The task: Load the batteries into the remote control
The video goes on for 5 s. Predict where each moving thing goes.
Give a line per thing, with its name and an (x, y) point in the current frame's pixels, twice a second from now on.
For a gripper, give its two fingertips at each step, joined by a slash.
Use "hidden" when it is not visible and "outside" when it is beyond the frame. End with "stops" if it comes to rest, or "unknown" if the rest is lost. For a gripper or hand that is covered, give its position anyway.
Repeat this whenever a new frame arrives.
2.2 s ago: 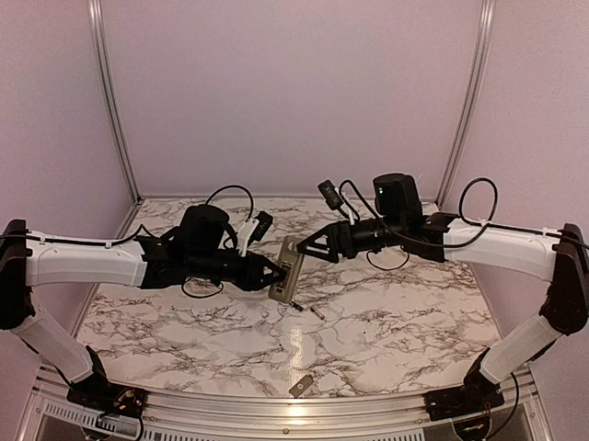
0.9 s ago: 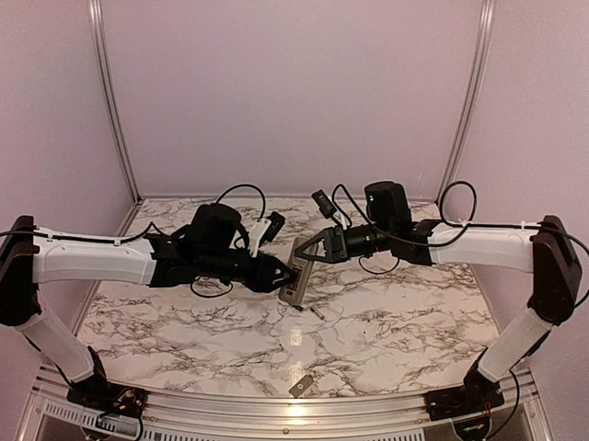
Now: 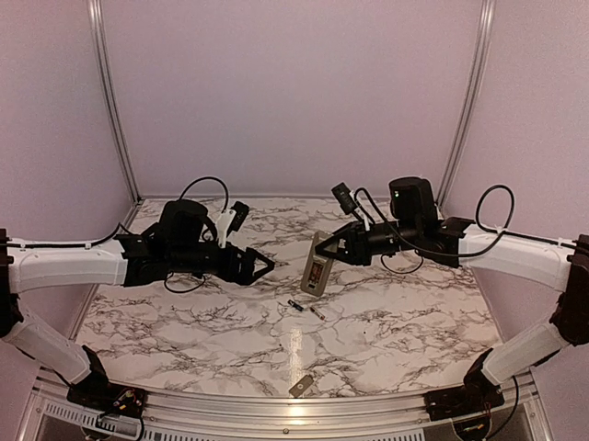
grey remote control: (318, 264) (336, 269) (350, 270) (355, 267) (357, 265) (362, 261) (367, 256) (367, 256) (368, 258) (369, 258) (366, 262)
black battery: (295, 305) (295, 305) (295, 305) (295, 305) (295, 305) (295, 305) (295, 305) (295, 305) (294, 308) (285, 313) (277, 315)
robot's left gripper: (248, 257)/(273, 266) (268, 277)/(282, 283) (291, 280)/(300, 298) (290, 286)/(292, 304) (279, 282)/(297, 292) (287, 277)/(304, 273) (283, 294)/(296, 291) (284, 301)/(296, 298) (288, 305)/(297, 303) (281, 306)/(285, 306) (273, 309)/(286, 314)
robot's right gripper: (317, 249)/(319, 246) (339, 251)/(342, 249) (355, 256)/(357, 255) (357, 251)/(359, 250) (361, 249)/(363, 248) (365, 244)/(367, 244) (369, 241)/(372, 240) (369, 241)/(372, 240) (370, 243)/(373, 242) (371, 242)/(373, 241) (369, 246)/(371, 246)

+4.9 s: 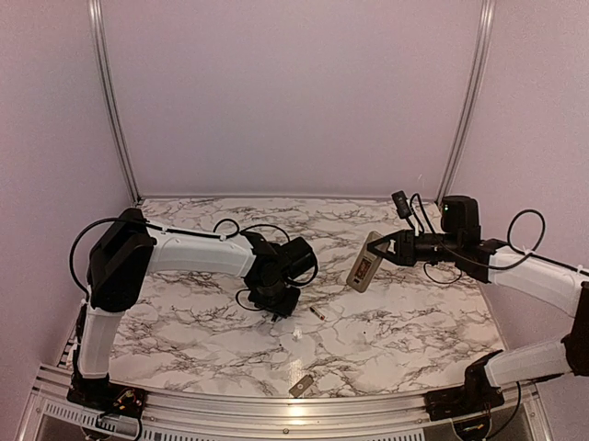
grey remote control: (366, 262) (365, 263) (358, 270) (349, 278) (340, 287) (327, 293) (321, 295) (319, 296) stops
black battery: (277, 315) (274, 318) (291, 300) (311, 280) (323, 281) (316, 301) (312, 302) stops
robot's left gripper: (273, 308)/(286, 313) (268, 318)/(275, 321) (278, 317)/(280, 318) (308, 276)/(310, 276) (319, 286)/(321, 286) (311, 306)/(313, 307) (306, 307)/(308, 307) (304, 304)/(306, 305) (306, 300)/(309, 300) (304, 302)/(306, 303) (297, 302)/(306, 305)
robot's right gripper: (369, 246)/(371, 245) (368, 247)/(370, 247) (366, 250)/(368, 249) (358, 253)/(360, 255) (345, 268)/(347, 271) (331, 274)/(333, 278) (325, 275)/(327, 278) (323, 276)/(324, 280) stops

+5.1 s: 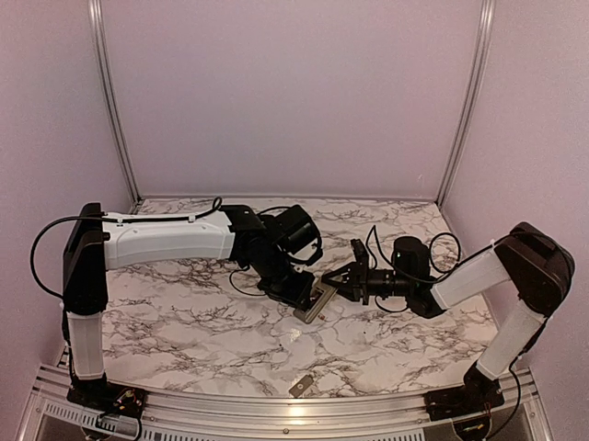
grey remote control: (317, 297) (316, 296) (316, 296) (315, 298) (315, 300) (316, 305) (316, 312) (316, 320) (315, 324) stops
robot's left gripper: (298, 302)/(306, 305) (298, 300)/(310, 304) (296, 301)/(311, 305) (293, 300)/(312, 305) (296, 287)/(314, 291) (289, 268)/(297, 287) (306, 312)/(304, 330) (316, 328)/(311, 343) (314, 337)/(310, 350) (313, 336)/(311, 343) (314, 337)/(313, 341)
robot's right gripper: (322, 278)/(324, 283) (322, 277)/(323, 281) (322, 277)/(323, 282) (321, 278)/(322, 283) (321, 280)/(322, 284) (319, 285)/(320, 289) (319, 298)/(319, 301) (317, 304)/(318, 307) (314, 305)/(315, 308) stops

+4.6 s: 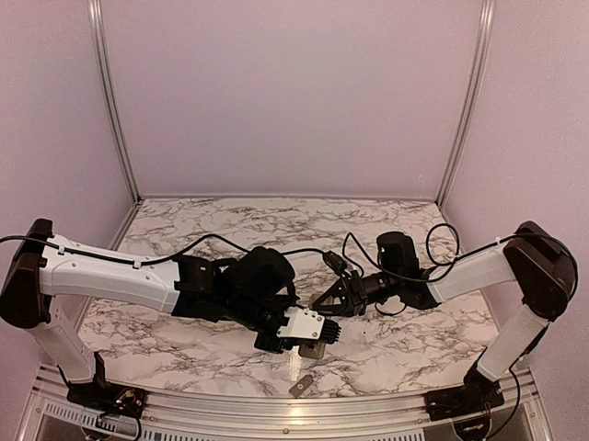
grey remote control: (315, 326) (314, 326) (315, 323) (319, 305) (321, 296) (324, 291) (341, 283) (361, 284) (376, 287) stops
black battery: hidden hidden (311, 330) (313, 313) (316, 304) (319, 298) (335, 290) (356, 290) (370, 292) stops
robot's left gripper: (313, 336)/(311, 342) (315, 337)/(314, 340) (314, 316)/(311, 336) (276, 247)/(302, 283) (301, 282)/(319, 296) (311, 289)/(323, 298) (301, 280)/(325, 299) (298, 273)/(313, 297) (312, 293)/(313, 314) (321, 299)/(320, 314) (317, 314)/(316, 322)
robot's right gripper: (314, 307)/(314, 310) (313, 306)/(314, 309) (315, 301)/(316, 303) (320, 285)/(321, 287) (325, 275)/(326, 277) (326, 273)/(328, 275) (339, 267)/(341, 269) (375, 263)/(376, 266) (383, 269)/(384, 271) stops

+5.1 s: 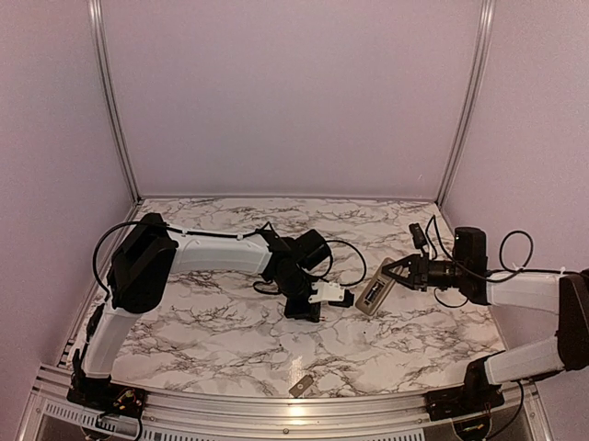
grey remote control: (377, 287) (372, 286) (352, 289) (338, 284) (336, 279) (335, 277) (335, 277) (333, 279) (325, 287) (306, 305) (299, 314)
black battery: (372, 292) (366, 291) (347, 294) (332, 289) hidden hidden hidden (327, 284) (320, 293) (302, 313) (295, 322)
silver and copper battery: (316, 313) (297, 304) (317, 272) (329, 273) (335, 274) (337, 274) (335, 277) (332, 283) (324, 293) (306, 313) (300, 321)
robot's left gripper: (317, 317)/(316, 322) (290, 321)/(290, 323) (312, 262)/(314, 263) (327, 275)/(329, 276) (336, 274)/(338, 276) (335, 273)/(340, 276) (334, 272)/(343, 278) (311, 254)/(333, 266) (295, 261)/(306, 285) (304, 287)/(306, 306) (300, 305)/(300, 318)
robot's right gripper: (384, 269)/(384, 271) (382, 266)/(383, 268) (358, 272)/(359, 275) (345, 264)/(345, 268) (342, 260)/(342, 263) (341, 257)/(341, 261) (341, 256)/(341, 260) (341, 260)/(340, 264) (332, 265)/(332, 268) (305, 288)/(305, 289) (297, 294)/(298, 296)

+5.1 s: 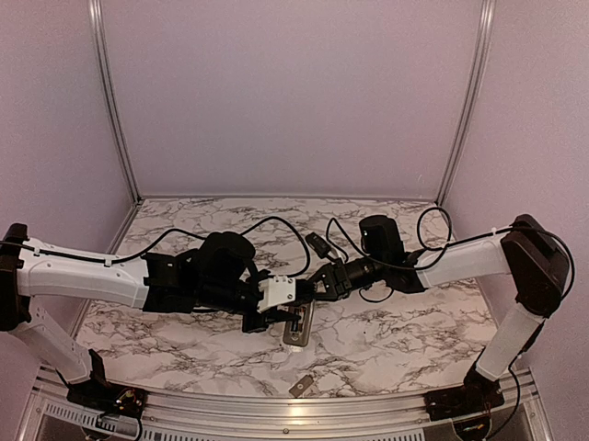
grey remote control: (298, 315) (298, 317) (300, 318) (301, 319) (302, 315) (310, 304) (331, 288) (335, 293) (328, 298) (327, 294) (314, 321)
black battery: (294, 323) (295, 325) (296, 327) (297, 328) hidden (306, 310) (326, 295) (330, 299) hidden hidden hidden
silver and copper battery: (299, 322) (299, 324) (300, 327) (302, 328) hidden (310, 311) (330, 296) (333, 300) hidden hidden hidden
robot's left gripper: (299, 306)/(299, 318) (303, 308)/(302, 319) (303, 314)/(303, 318) (303, 317)/(303, 320) (303, 320)/(303, 323) (294, 301)/(297, 317) (274, 270)/(296, 306) (284, 289)/(312, 313) (312, 284)/(343, 304) (317, 291)/(335, 303) (306, 315)/(319, 330)
robot's right gripper: (297, 294)/(298, 296) (297, 296)/(297, 297) (297, 298)/(298, 300) (297, 299)/(298, 301) (300, 296)/(301, 298) (308, 285)/(309, 287) (334, 266)/(335, 268) (340, 274)/(341, 276) (328, 281)/(329, 284) (327, 276)/(329, 278) (349, 270)/(354, 278)

